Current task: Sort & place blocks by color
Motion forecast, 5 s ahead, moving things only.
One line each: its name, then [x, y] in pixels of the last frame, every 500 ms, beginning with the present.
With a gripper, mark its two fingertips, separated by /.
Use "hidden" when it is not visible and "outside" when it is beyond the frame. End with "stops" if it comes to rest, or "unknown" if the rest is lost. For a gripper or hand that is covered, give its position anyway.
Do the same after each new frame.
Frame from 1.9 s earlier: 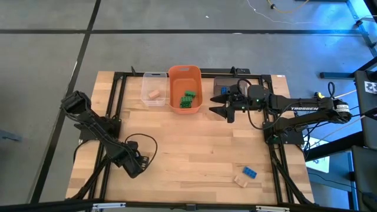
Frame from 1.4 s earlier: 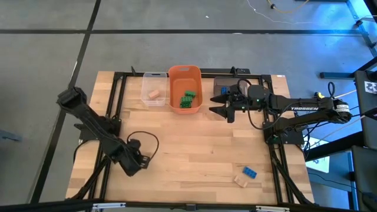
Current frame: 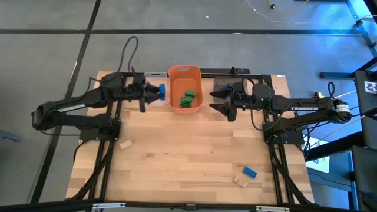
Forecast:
blue toy brick: [162, 92] [182, 98] [190, 104] [190, 106] [190, 105] [191, 104] [192, 103] [196, 101] [211, 95] [227, 90] [229, 88]
robot's left gripper: [164, 91]/[164, 94] [187, 95]/[187, 99] [193, 105]/[193, 109] [193, 106]/[193, 109] [192, 103]/[192, 107] [193, 102]/[192, 106] [193, 103]/[192, 106] [189, 99]/[188, 105] [172, 84]/[172, 91] [164, 90]/[165, 95] [164, 90]/[165, 94]
robot's right gripper: [210, 105]/[210, 94] [196, 112]/[196, 102] [190, 114]/[191, 105] [186, 114]/[186, 107] [190, 117]/[190, 109] [188, 114]/[188, 106] [187, 112]/[188, 108] [194, 107]/[195, 103] [218, 102]/[219, 98] [227, 93]/[230, 92] [229, 89]/[234, 88]

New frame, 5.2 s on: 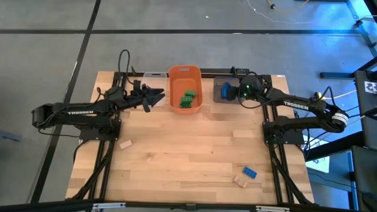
tan wooden block: [125, 144] [125, 144] [125, 144] [125, 144] hidden hidden hidden hidden [181, 96] [178, 92] [166, 62]
robot's left gripper: [164, 90]/[165, 94] [164, 91]/[165, 95] [166, 96]/[165, 102] [143, 126]/[143, 134] [125, 141]/[128, 148] [126, 140]/[129, 147] [127, 144]/[129, 149] [169, 125]/[170, 129] [183, 95]/[183, 99] [183, 96]/[183, 99] [161, 65]/[163, 67]
robot's right gripper: [228, 90]/[233, 89] [227, 88]/[233, 87] [229, 89]/[227, 83] [232, 91]/[229, 86] [228, 96]/[227, 91] [228, 96]/[227, 91] [228, 96]/[227, 91] [228, 97]/[227, 91] [231, 97]/[229, 88] [231, 97]/[229, 89] [223, 94]/[223, 87]

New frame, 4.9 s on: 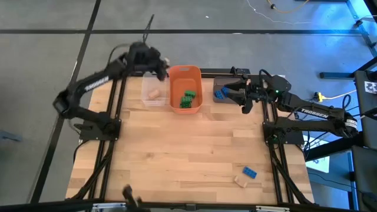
tan wooden block: [166, 62] hidden hidden [158, 87] stops
robot's left gripper: [166, 64]/[169, 66] [154, 84]/[156, 86] [154, 81]/[157, 83] [152, 80]/[159, 85] [164, 70]/[170, 75] [163, 80]/[165, 87] [164, 94]/[164, 103] [164, 97]/[164, 106] stops
robot's right gripper: [225, 93]/[225, 86] [219, 95]/[219, 88] [219, 95]/[219, 88] [219, 95]/[219, 88] [219, 95]/[219, 88] [220, 97]/[219, 91] [220, 98]/[219, 91] [219, 103]/[218, 95] [219, 104]/[218, 97] [219, 104]/[218, 97] [219, 114]/[217, 107]

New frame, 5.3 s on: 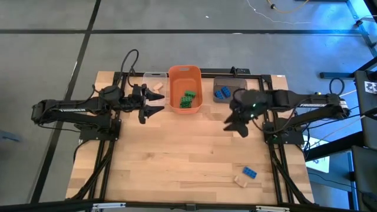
blue toy brick: [250, 173] [250, 173] hidden hidden [243, 160] [226, 138] [212, 113] [208, 94] [212, 94] [217, 94] [219, 95]
robot's right gripper: [224, 130]/[224, 124] [239, 151]/[244, 145] [247, 172]/[253, 166] [248, 176]/[254, 170] [249, 171]/[252, 167] [223, 143]/[225, 139] [204, 108]/[205, 104] [205, 97]/[205, 93] [208, 98]/[208, 94] [216, 97]/[217, 93] [216, 98]/[217, 94]

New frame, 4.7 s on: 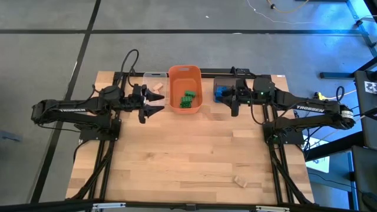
blue toy brick: [219, 94] [220, 95] [220, 95] [221, 94] [228, 93] [233, 90] hidden [239, 94] [239, 94] hidden hidden
robot's right gripper: [216, 98]/[217, 94] [217, 98]/[218, 94] [218, 98]/[219, 94] [218, 97]/[220, 93] [226, 96]/[230, 93] [231, 93]/[235, 91] [231, 88]/[236, 87] [228, 86]/[237, 86] [221, 91]/[227, 88] [216, 103]/[217, 96] [216, 111]/[215, 101]

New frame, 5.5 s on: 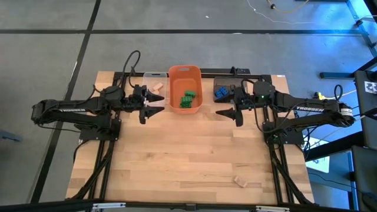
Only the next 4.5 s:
robot's right gripper: [216, 112]/[215, 102] [216, 113]/[215, 102] [216, 113]/[215, 102] [216, 113]/[215, 102] [216, 113]/[215, 102] [221, 133]/[219, 126] [243, 173]/[247, 163] [237, 185]/[245, 178] [236, 183]/[243, 177] [243, 170]/[246, 165]

